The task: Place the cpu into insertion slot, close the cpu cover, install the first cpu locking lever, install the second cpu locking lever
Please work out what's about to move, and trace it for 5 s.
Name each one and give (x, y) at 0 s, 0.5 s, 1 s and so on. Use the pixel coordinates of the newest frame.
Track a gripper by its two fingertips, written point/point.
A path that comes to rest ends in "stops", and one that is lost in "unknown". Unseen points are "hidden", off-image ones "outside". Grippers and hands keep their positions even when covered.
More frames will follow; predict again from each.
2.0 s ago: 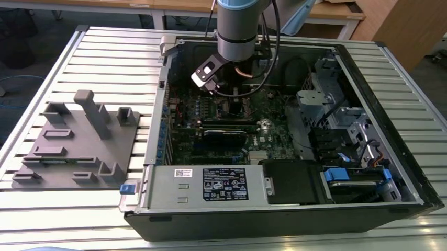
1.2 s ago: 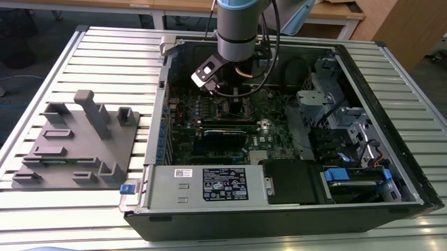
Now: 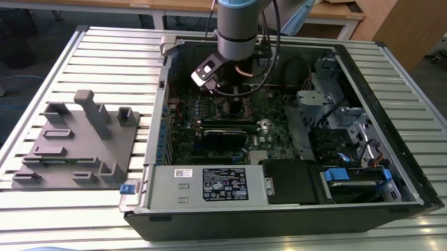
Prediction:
gripper: (234, 117)/(233, 102) (234, 115)/(233, 101) (234, 115)/(233, 100) (234, 115)/(233, 100) (234, 115)/(233, 100) (234, 113)/(233, 102) (234, 108)/(234, 108) stops

